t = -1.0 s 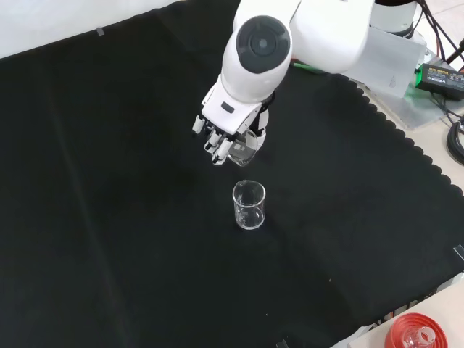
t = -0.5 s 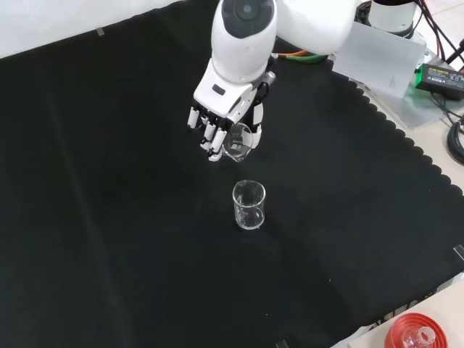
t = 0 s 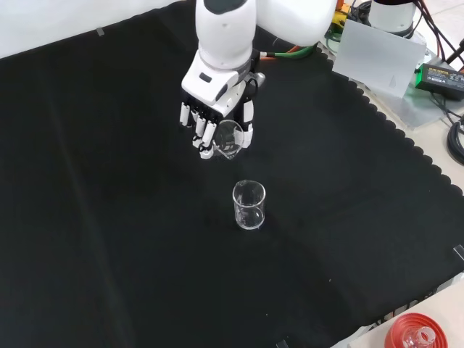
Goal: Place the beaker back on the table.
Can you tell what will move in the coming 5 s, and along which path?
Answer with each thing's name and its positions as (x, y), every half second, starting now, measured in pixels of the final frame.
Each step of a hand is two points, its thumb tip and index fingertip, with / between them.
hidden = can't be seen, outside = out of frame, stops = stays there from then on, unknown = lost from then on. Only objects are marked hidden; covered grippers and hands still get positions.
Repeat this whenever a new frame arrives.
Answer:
clear glass beaker: (228, 140) (221, 144) (217, 151) (216, 158) (215, 164) (215, 169) (213, 173) (212, 173) (213, 176) (215, 179) (215, 182)
white five-fingered robot hand: (245, 146)/(207, 157) (241, 149)/(203, 160) (239, 155)/(202, 167) (238, 161)/(201, 174) (237, 165)/(201, 178) (237, 170)/(202, 183) (235, 173)/(199, 188) (233, 172)/(198, 186) (235, 175)/(200, 189) (236, 179)/(202, 192) (237, 182)/(202, 195)

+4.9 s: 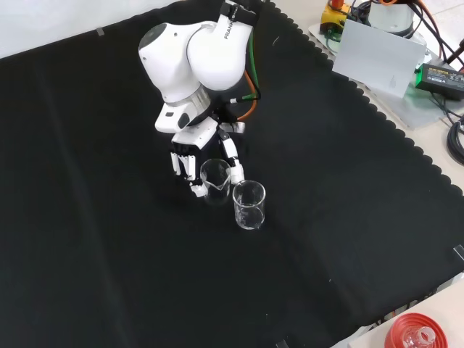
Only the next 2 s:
white five-fingered robot hand: (237, 182)/(202, 195) (235, 181)/(200, 194) (236, 183)/(199, 196) (237, 180)/(195, 195) (238, 179)/(192, 194)

